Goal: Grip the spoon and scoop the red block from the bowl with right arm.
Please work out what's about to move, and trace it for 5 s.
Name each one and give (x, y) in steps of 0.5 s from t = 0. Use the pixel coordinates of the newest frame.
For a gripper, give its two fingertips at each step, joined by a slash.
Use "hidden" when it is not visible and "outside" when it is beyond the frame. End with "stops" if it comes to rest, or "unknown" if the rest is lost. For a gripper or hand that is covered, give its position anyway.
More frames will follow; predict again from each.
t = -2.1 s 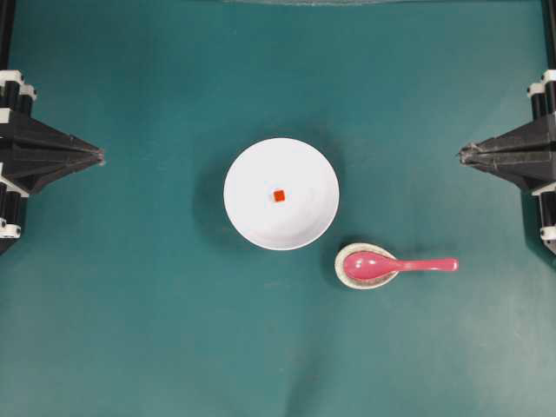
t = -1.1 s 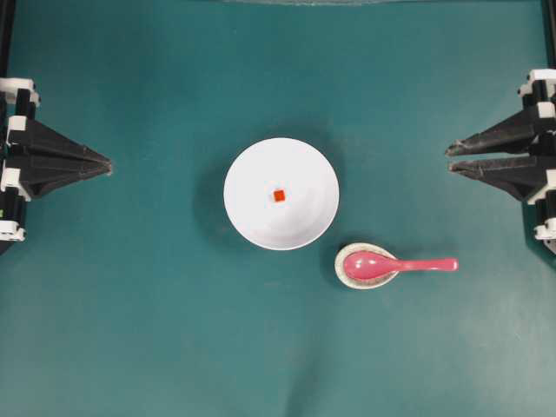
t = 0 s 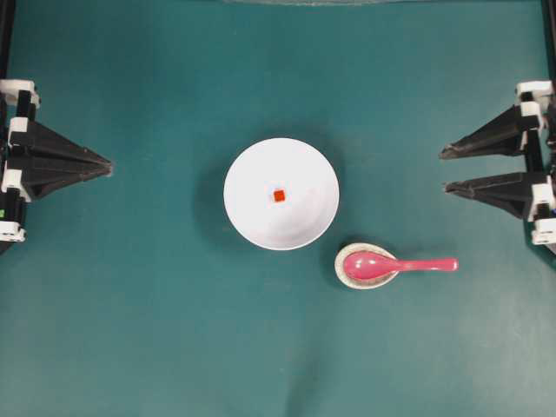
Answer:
robot's right gripper: (452, 201)/(447, 142) (444, 219)/(438, 165) (431, 258)/(423, 209) (425, 275)/(419, 228) (424, 282)/(419, 235) (420, 282)/(416, 236) (419, 282)/(416, 237) (419, 283)/(416, 238) (420, 283)/(416, 240) (420, 278)/(416, 245) (420, 277)/(417, 247)

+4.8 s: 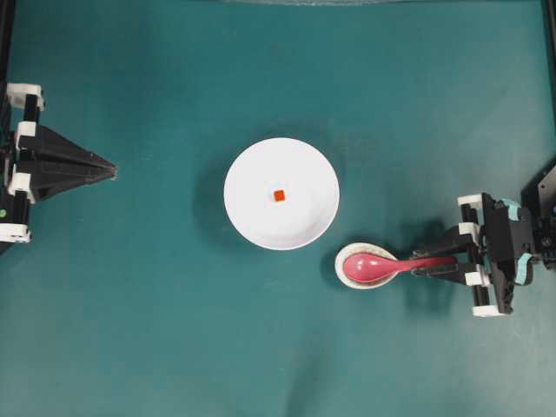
pink spoon: (396, 266) (392, 244) (388, 222) (390, 193) (364, 182) (330, 176) (325, 187) (318, 189) (300, 194) (282, 197) (276, 189)
small red block: (279, 195) (279, 195) (279, 195) (279, 195) (279, 195) (279, 195) (279, 195) (279, 195) (262, 198) (246, 198) (241, 191)
robot's right gripper: (420, 277)/(417, 247) (419, 274)/(416, 244) (411, 242)/(409, 209) (416, 197)/(413, 162) (401, 180)/(402, 147) (356, 180)/(360, 150) (341, 188)/(345, 160) (333, 191)/(336, 163) (304, 188)/(306, 158) (297, 201)/(298, 171) (291, 198)/(293, 167)

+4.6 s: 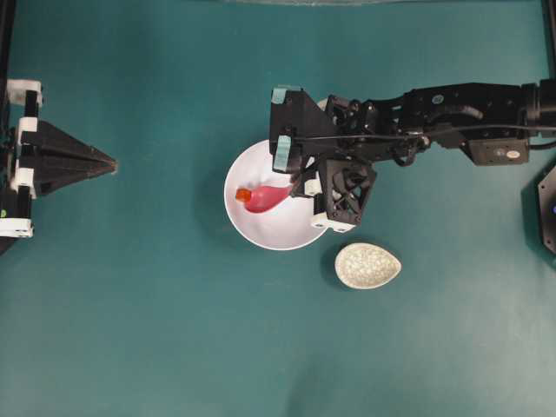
pink spoon: (279, 194) (275, 188) (272, 182) (276, 179) (294, 170) (313, 181) (318, 181) (322, 178) stops
small red block: (243, 195) (240, 189) (238, 184) (242, 181) (258, 170) (274, 179) stops
robot's right gripper: (294, 198)/(296, 168) (291, 197)/(293, 167) (288, 189)/(291, 158) (292, 188)/(295, 158) (314, 179)/(319, 149) (336, 192)/(339, 160) (340, 194)/(344, 162) (345, 190)/(348, 157) stops

